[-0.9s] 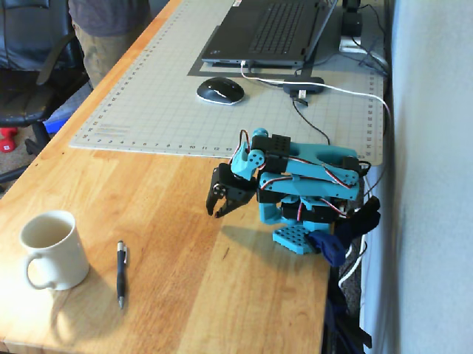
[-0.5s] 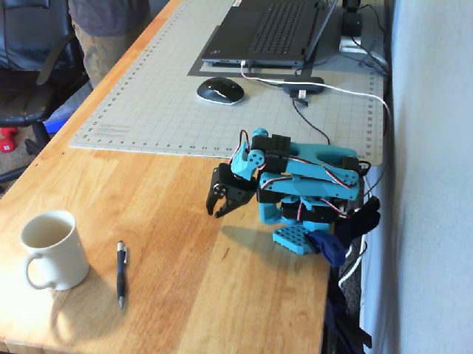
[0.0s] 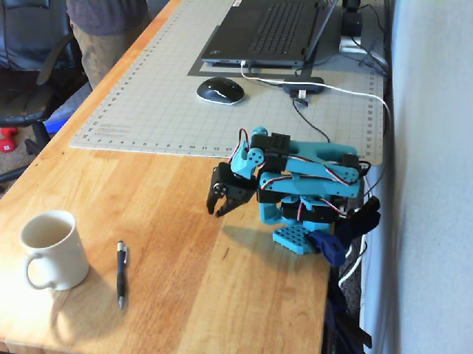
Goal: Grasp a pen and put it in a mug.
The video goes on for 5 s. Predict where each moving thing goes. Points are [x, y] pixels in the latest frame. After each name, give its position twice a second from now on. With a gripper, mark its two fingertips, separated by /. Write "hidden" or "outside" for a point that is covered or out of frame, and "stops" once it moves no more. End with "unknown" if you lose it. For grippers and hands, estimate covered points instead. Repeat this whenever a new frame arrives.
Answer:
dark blue pen: [121, 274] [121, 274] [121, 274] [121, 274] [121, 274] [121, 274] [121, 274] [135, 272] [138, 263] [111, 213] [95, 187]
black robot gripper: [211, 214]/[217, 216] [197, 204]/[204, 206] [161, 215]/[184, 214] [126, 225]/[163, 221] [103, 242]/[141, 236] [108, 252]/[145, 244] [112, 262]/[149, 253] [125, 258]/[148, 253] [128, 247]/[141, 245] [103, 195]/[117, 196] [83, 166]/[94, 168]

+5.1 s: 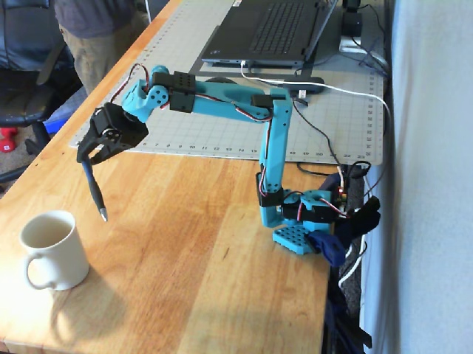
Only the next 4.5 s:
dark blue pen: [92, 184] [78, 178] [76, 172] [43, 188] [30, 203] [39, 232] [41, 238] stops
black robot gripper: [79, 161]/[89, 164] [60, 156]/[64, 159] [55, 157]/[57, 162] [24, 171]/[26, 178] [12, 184]/[13, 194] [18, 188]/[17, 210] [37, 160]/[51, 171] [106, 144]/[121, 161] [159, 172]/[172, 184] [205, 209]/[215, 213]

